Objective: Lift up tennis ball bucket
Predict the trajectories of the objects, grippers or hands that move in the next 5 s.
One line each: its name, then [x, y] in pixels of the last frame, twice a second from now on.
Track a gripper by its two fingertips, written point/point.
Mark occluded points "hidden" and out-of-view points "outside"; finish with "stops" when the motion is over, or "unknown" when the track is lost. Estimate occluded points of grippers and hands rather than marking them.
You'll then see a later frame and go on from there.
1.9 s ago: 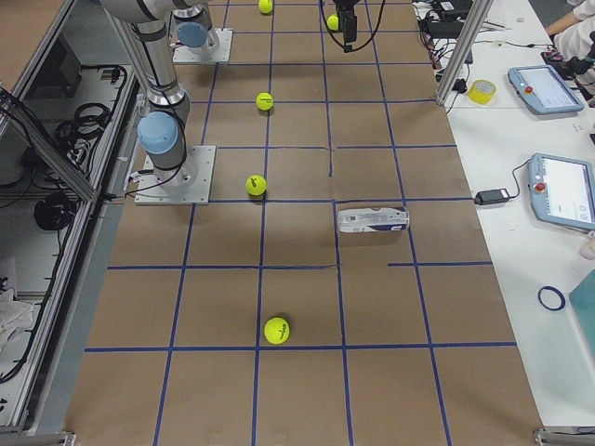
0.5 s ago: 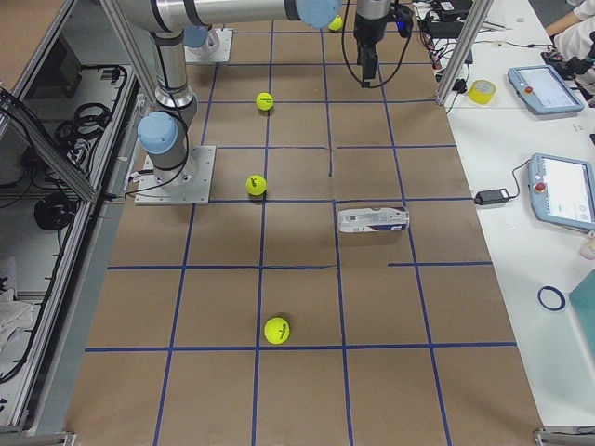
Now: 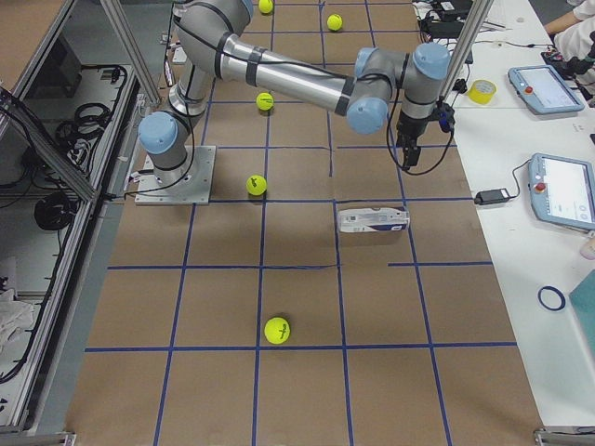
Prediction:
clear tennis ball can with white label: [373, 220] [373, 220] [373, 220] [373, 214] [374, 191] [374, 168] [362, 130] [340, 82] stops
right black gripper (near arm): [408, 170]/[408, 163] [407, 192]/[407, 184] [407, 214]/[407, 206] [407, 222]/[406, 214] [408, 196]/[407, 189] [409, 169]/[407, 163] [390, 124]/[387, 119] [356, 62]/[349, 59] [345, 57]/[338, 56] [337, 57]/[330, 58] [339, 49]/[330, 51]

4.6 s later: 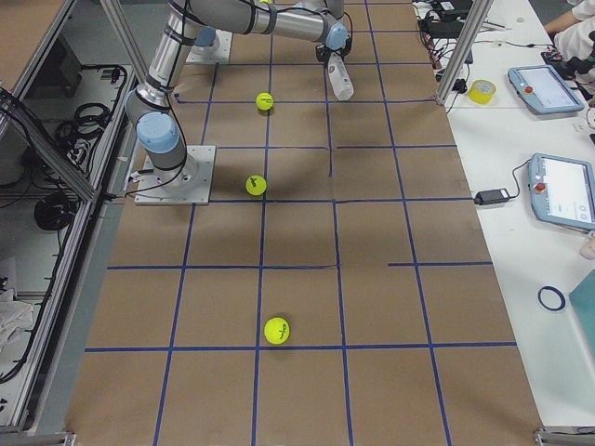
clear tennis ball can with white label: [339, 77] [339, 80] [339, 83] [338, 85] [338, 85] [338, 85] [339, 85] [339, 86] [340, 85] [349, 74] [358, 58]
right black gripper (near arm): [335, 57]/[327, 59] [341, 47]/[331, 49] [347, 37]/[335, 39] [352, 33]/[340, 34] [355, 43]/[347, 41] [357, 53]/[355, 48] stops
left black gripper (far arm): outside outside outside outside outside [330, 42]/[342, 44] [329, 49]/[340, 51] [328, 59]/[337, 60] [329, 66]/[336, 68] [343, 53]/[349, 54] [356, 38]/[361, 38]

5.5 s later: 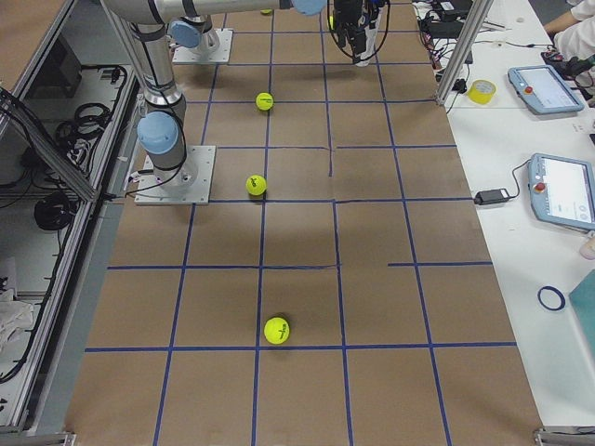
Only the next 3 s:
clear tennis ball can with white label: [366, 39] [366, 42] [361, 49] [356, 57] stops
left black gripper (far arm): [366, 20]/[372, 20] [365, 23]/[371, 23] [361, 29]/[366, 29] [355, 34]/[361, 34] [350, 37]/[358, 37] [345, 39]/[355, 39] [341, 41]/[352, 41]

